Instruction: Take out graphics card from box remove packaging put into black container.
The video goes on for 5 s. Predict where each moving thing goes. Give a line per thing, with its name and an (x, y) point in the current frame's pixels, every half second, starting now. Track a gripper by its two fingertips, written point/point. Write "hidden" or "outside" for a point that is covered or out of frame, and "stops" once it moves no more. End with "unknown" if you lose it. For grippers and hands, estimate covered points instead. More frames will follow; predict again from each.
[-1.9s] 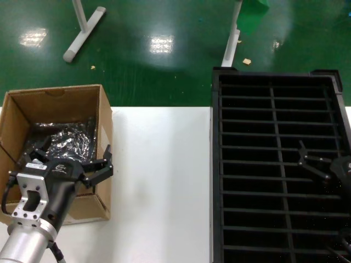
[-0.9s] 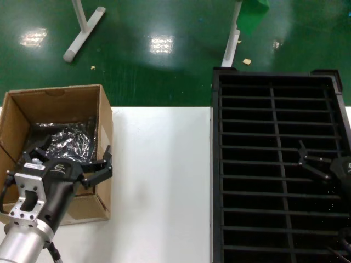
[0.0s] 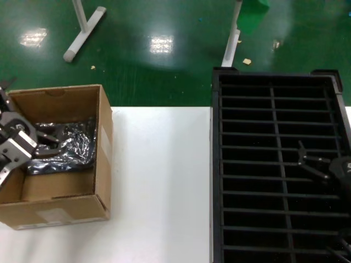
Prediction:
left gripper: (14, 79)/(65, 139) (14, 90)/(44, 145) (30, 97)/(49, 152) (39, 107)/(53, 159) (46, 114)/(56, 163) (51, 120)/(59, 166) (53, 122)/(61, 167) (55, 126)/(61, 163) (59, 137)/(61, 151) (60, 142)/(61, 146) (58, 144)/(59, 147)

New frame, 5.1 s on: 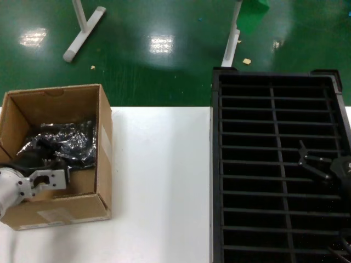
translucent anti-static bag: (59, 145) (56, 139) (60, 128) (63, 120) (83, 110) (126, 118) (160, 136) (169, 143) (178, 150) (181, 155) (177, 157)
graphics card: (57, 145) (52, 137) (53, 126) (54, 117) (73, 107) (115, 115) (150, 132) (158, 139) (166, 146) (169, 151) (165, 153)
left gripper: (58, 144)/(58, 147) (50, 131)/(51, 135) (45, 120)/(46, 123) (41, 114)/(42, 117) (64, 103)/(64, 106) (110, 108)/(111, 111) (148, 124)/(148, 127) (158, 130)/(158, 133) (167, 136)/(167, 139) (171, 141)/(171, 144) (167, 144)/(167, 147)
right gripper: (301, 141)/(350, 128) (301, 141)/(350, 128) (301, 141)/(350, 128) (301, 141)/(350, 128) (301, 141)/(350, 128) (294, 136)/(348, 121) (275, 133)/(328, 118) (254, 145)/(287, 135) (232, 158)/(246, 152) (218, 164)/(221, 161) (216, 163)/(219, 159)

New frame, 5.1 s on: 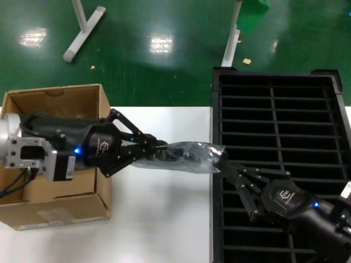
translucent anti-static bag: (176, 157) (189, 161) (202, 165) (211, 165) (213, 168) (209, 171) (208, 176) (208, 181) (206, 183) (206, 183) (204, 178)
graphics card: (164, 154) (176, 156) (188, 159) (196, 157) (198, 164) (194, 166) (194, 170) (196, 174) (196, 178) (195, 178) (193, 174)
left gripper: (167, 144)/(167, 147) (179, 145)/(179, 149) (191, 147)/(191, 150) (200, 144)/(200, 147) (203, 152)/(203, 156) (199, 155)/(199, 158) (200, 159)/(200, 162) (202, 159)/(201, 163) (205, 164)/(205, 167) (204, 164)/(204, 167) (201, 160)/(201, 163)
right gripper: (216, 162)/(218, 159) (217, 162)/(220, 159) (219, 162)/(222, 159) (223, 168)/(225, 165) (228, 167)/(231, 164) (228, 167)/(231, 164) (224, 176)/(230, 168) (213, 192)/(227, 174) (214, 193)/(224, 177) (219, 190)/(224, 184) (220, 185)/(226, 177)

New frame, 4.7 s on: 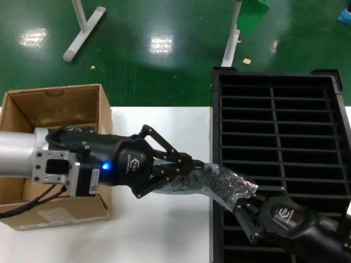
translucent anti-static bag: (206, 183) (202, 175) (205, 181) (209, 186) (211, 187) (205, 184) (196, 185) (173, 178) (148, 165) (141, 161) (142, 162)
graphics card: (196, 178) (191, 172) (198, 177) (203, 181) (206, 182) (204, 183) (196, 184) (187, 182) (187, 178) (217, 171) (252, 168)
left gripper: (205, 163)/(205, 167) (199, 157)/(199, 161) (207, 159)/(207, 162) (212, 160)/(212, 164) (213, 161)/(213, 164) (212, 159)/(212, 163) (202, 158)/(202, 162) (179, 150)/(179, 153) (148, 140)/(148, 143) (129, 140)/(129, 143) (129, 145)/(129, 148)
right gripper: (222, 188)/(225, 183) (219, 182)/(227, 173) (208, 198)/(227, 174) (203, 207)/(228, 174) (213, 200)/(229, 178) (222, 194)/(226, 188) (221, 192)/(223, 189) (216, 187)/(218, 184) (214, 181)/(216, 177) (242, 171)/(243, 167) (275, 164)/(276, 160)

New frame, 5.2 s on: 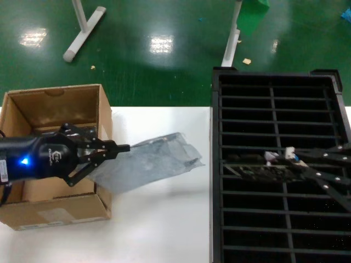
translucent anti-static bag: (142, 163) (144, 149) (146, 150) (144, 151) (145, 150) (141, 148) (137, 147) (133, 147) (129, 148) (125, 149) (124, 151)
graphics card: (264, 168) (315, 205) (337, 205) (338, 207) (340, 216) (339, 217) (340, 218) (339, 220) (337, 222) (335, 222) (329, 220)
left gripper: (130, 146)/(130, 150) (139, 141)/(139, 145) (141, 143)/(141, 146) (138, 144)/(138, 147) (140, 144)/(140, 147) (134, 141)/(134, 145) (131, 140)/(131, 143) (127, 140)/(127, 143) (122, 141)/(122, 144) (117, 143)/(117, 147) (115, 147)/(115, 150)
right gripper: (286, 162)/(287, 158) (335, 202)/(335, 198) (350, 201)/(350, 197) (350, 202)/(350, 198) (350, 211)/(350, 207) (350, 213)/(350, 209) (350, 215)/(350, 211) (350, 217)/(350, 213) (350, 218)/(350, 214) (350, 218)/(350, 214) (348, 215)/(348, 211)

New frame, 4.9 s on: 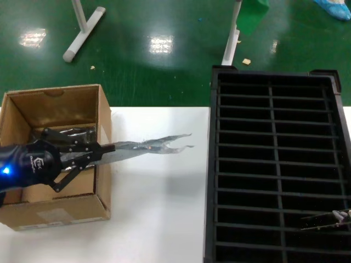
translucent anti-static bag: (124, 151) (124, 151) (125, 154) (125, 156) (125, 156) (124, 155) (124, 156) (124, 157) (124, 156) (124, 157) (126, 159)
graphics card: (330, 221) (325, 216) (329, 214) (325, 216) (316, 219) (318, 222) (319, 215) (318, 211) (319, 209) (319, 207) (325, 212)
black slotted container: (280, 169) (276, 167) (278, 167) (276, 167) (271, 167) (267, 167) stops
left gripper: (115, 146)/(115, 150) (112, 149)/(112, 152) (114, 151)/(114, 155) (113, 154)/(113, 157) (113, 154)/(113, 157) (112, 154)/(112, 157) (112, 155)/(112, 158) (113, 155)/(113, 158) (112, 155)/(112, 158) (111, 156)/(111, 159) (113, 158)/(113, 161)
right gripper: (349, 216)/(349, 213) (345, 208)/(344, 204) (348, 207)/(347, 203) (345, 209)/(344, 205) (337, 214)/(336, 211) (338, 217)/(338, 213) (339, 207)/(338, 203) (337, 201)/(336, 197) (336, 199)/(335, 195) (337, 196)/(336, 192) (342, 201)/(341, 197)

